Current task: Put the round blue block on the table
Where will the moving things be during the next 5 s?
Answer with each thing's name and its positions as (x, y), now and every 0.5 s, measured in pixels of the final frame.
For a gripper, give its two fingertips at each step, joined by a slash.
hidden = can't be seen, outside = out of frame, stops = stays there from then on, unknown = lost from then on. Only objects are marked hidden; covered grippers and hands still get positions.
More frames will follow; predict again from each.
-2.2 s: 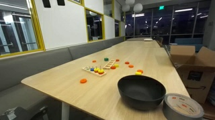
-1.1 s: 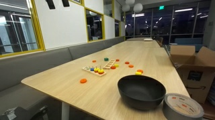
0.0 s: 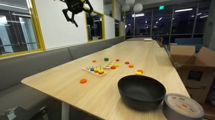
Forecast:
gripper: (92, 20)/(78, 26) (92, 31)/(78, 34) (95, 36)/(82, 37) (98, 41)/(86, 43) (99, 48)/(87, 49) (101, 53)/(89, 54) (101, 56)/(90, 57) (102, 60)/(90, 62) (101, 60)/(90, 62) (99, 62)/(88, 64) (98, 65)/(86, 68)

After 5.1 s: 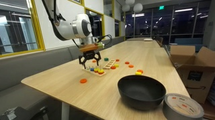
gripper: (97, 66)/(86, 69) (97, 66)/(86, 69) (99, 63)/(88, 66) (100, 62)/(89, 65) (98, 64)/(87, 67) (97, 67)/(85, 69) (97, 68)/(86, 71) (97, 68)/(86, 70) (96, 69)/(86, 71) (95, 69)/(90, 70) (95, 69)/(90, 70)

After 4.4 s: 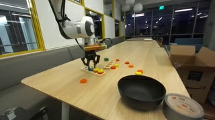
round blue block: (91, 70) (91, 69) (91, 69) (91, 63) (87, 54) (84, 50) (83, 52) (84, 55) (85, 58) (85, 61) (85, 62)
gripper: (95, 69)/(90, 70) (95, 69)/(90, 70) (94, 69)/(88, 70) (94, 64)/(89, 65) (90, 53)/(84, 54) (86, 48)/(81, 49) (86, 51)/(81, 52) (87, 55)/(82, 56) (88, 59)/(83, 60) (87, 61)/(83, 62) (87, 63)/(83, 63)

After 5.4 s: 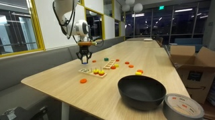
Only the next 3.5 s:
gripper: (88, 63)/(83, 64) (89, 63)/(82, 63) (91, 60)/(81, 61) (96, 51)/(85, 52) (94, 42)/(82, 44) (88, 40)/(75, 42) (86, 40)/(73, 41) (84, 38)/(71, 39)

